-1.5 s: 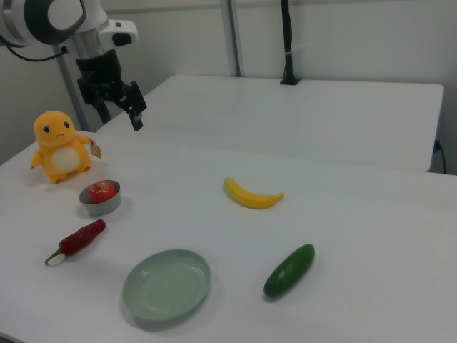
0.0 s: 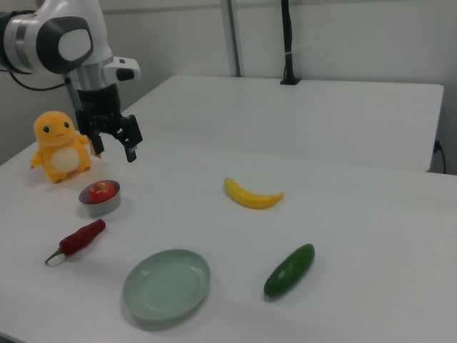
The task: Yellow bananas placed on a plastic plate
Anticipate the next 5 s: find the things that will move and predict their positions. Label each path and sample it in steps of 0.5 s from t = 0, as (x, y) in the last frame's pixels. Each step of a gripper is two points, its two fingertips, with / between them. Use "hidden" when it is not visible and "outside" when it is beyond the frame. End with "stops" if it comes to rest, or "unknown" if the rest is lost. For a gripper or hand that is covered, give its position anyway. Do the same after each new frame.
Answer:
yellow banana: (251, 198) (251, 198) (251, 198) (251, 198) (251, 198) (251, 198) (251, 198) (251, 198) (250, 197) (242, 190) (218, 164)
gripper: (132, 160)/(103, 154) (124, 169)/(94, 163) (122, 180)/(92, 174) (160, 174)/(141, 161) (203, 169)/(200, 146) (224, 183)/(234, 158) (239, 203)/(251, 179) (245, 207)/(254, 186) (249, 210)/(254, 198) (252, 203)/(254, 195) (235, 170)/(234, 162)

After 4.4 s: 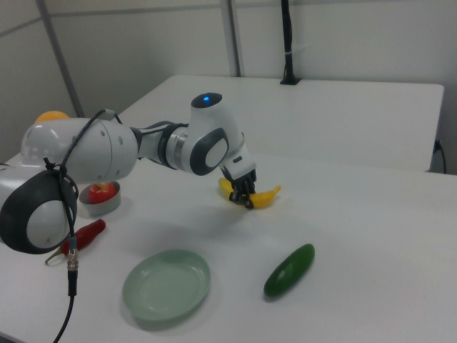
yellow banana: (248, 197) (224, 171) (197, 182) (167, 220) (145, 254) (152, 271) (161, 281) (170, 291) stops
gripper: (251, 207)/(254, 199) (242, 173)/(242, 165) (213, 167)/(207, 162) (183, 211)/(173, 208) (175, 254)/(164, 251) (185, 270)/(175, 267) (197, 271)/(169, 260) (180, 218)/(152, 208) (148, 160)/(121, 149) (151, 139)/(123, 129) (151, 138)/(123, 128)

